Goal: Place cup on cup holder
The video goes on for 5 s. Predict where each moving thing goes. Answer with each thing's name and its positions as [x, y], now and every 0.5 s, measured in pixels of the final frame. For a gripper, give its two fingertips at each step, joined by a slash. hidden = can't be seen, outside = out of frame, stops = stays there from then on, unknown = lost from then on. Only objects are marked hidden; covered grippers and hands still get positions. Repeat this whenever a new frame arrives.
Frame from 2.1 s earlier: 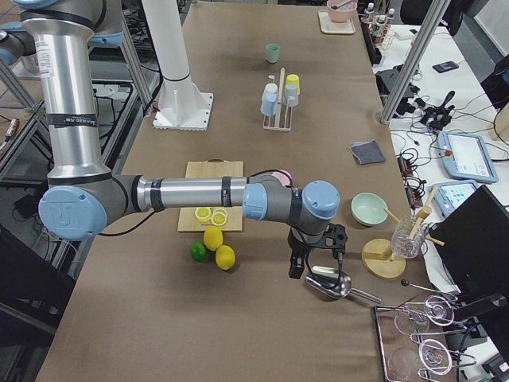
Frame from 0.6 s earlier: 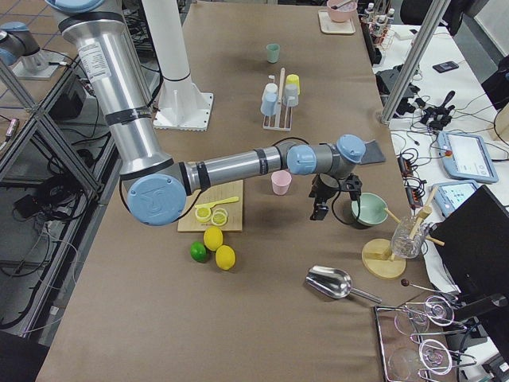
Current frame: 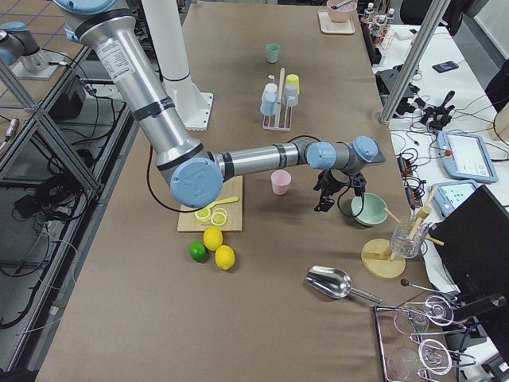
pink cup: [281, 182] [281, 182] [281, 182] [281, 182] [281, 182] [281, 182] [280, 182] [283, 180] [292, 175] [303, 161] [306, 145]
robot's left gripper: outside outside outside outside/[314, 8] [299, 13]/[304, 24] [293, 28]/[297, 38] [289, 38]/[291, 48] [285, 42]/[286, 51] [281, 42]/[280, 51] [279, 44]/[278, 53] [275, 46]/[274, 55]
robot's right gripper: [316, 192]/[317, 211] [311, 185]/[311, 202] [305, 176]/[303, 193] [295, 175]/[294, 192] [289, 176]/[289, 194] [286, 178]/[285, 195] [281, 179]/[280, 195] [279, 180]/[278, 193] [290, 173]/[290, 187] [306, 155]/[310, 169] [306, 131]/[314, 144]

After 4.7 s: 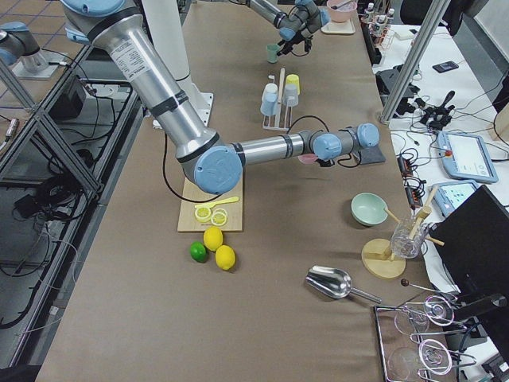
pink cup: [309, 154] [304, 138] [300, 127] [300, 126] [303, 125] [303, 117] [300, 104] [297, 92] [294, 89] [293, 96] [291, 103]
mint green cup: [273, 53] [272, 53] [270, 52] [269, 49] [276, 43] [287, 34] [302, 23] [317, 11] [325, 6] [326, 8] [328, 9]
robot's left gripper: [278, 44]/[277, 53] [273, 47]/[272, 56] [269, 49]/[268, 58] [266, 51]/[265, 57] [274, 45]/[274, 51] [291, 31]/[293, 36] [310, 19]/[313, 23] [322, 16]/[326, 18] [333, 9]/[337, 9] [346, 5]/[349, 4] [343, 6]/[342, 3]
robot's right gripper: [308, 145]/[313, 159] [302, 121]/[310, 132] [292, 121]/[302, 127] [293, 125]/[305, 126] [295, 125]/[308, 121] [299, 116]/[313, 110] [300, 104]/[313, 98] [293, 92]/[305, 85] [284, 87]/[296, 80] [281, 87]/[293, 80] [284, 88]/[300, 79]

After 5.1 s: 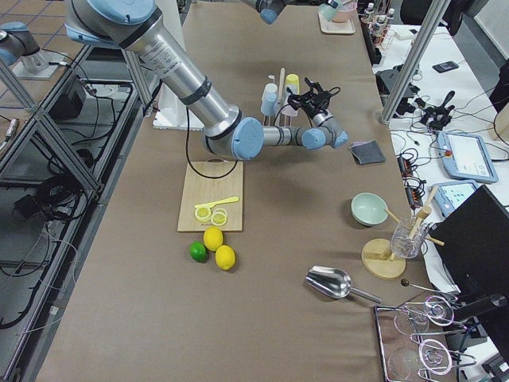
mint green cup: [328, 10] [308, 38] [295, 48] [282, 56] [278, 61] [277, 65] [277, 67] [271, 79] stops
robot's left gripper: [341, 8]/[339, 5] [320, 37]/[317, 37] [302, 50]/[298, 52] [290, 56]/[285, 57] [289, 60]/[284, 62] [288, 62]/[284, 64] [287, 66]/[283, 68] [287, 62]/[281, 65] [302, 43]/[297, 46] [336, 24]/[333, 31] [342, 24]/[341, 33]
robot's right gripper: [287, 88]/[303, 79] [301, 98]/[318, 94] [319, 94]/[326, 104] [326, 98]/[316, 116] [298, 123]/[290, 143] [279, 159]/[283, 181] [279, 183]/[289, 204] [290, 229]/[295, 256] [297, 241]/[292, 269] stops

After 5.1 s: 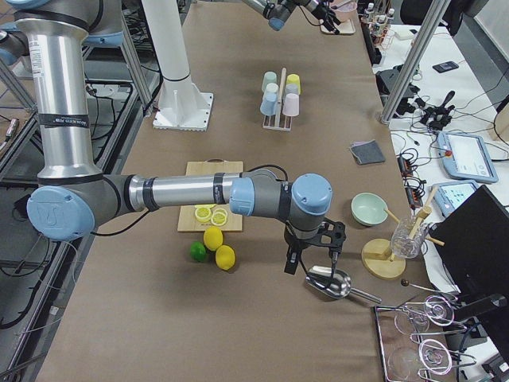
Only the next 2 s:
robot's left gripper: [341, 24]/[340, 33] [330, 25]/[328, 35] [319, 15]/[316, 24] [311, 4]/[309, 13] [306, 0]/[303, 10]

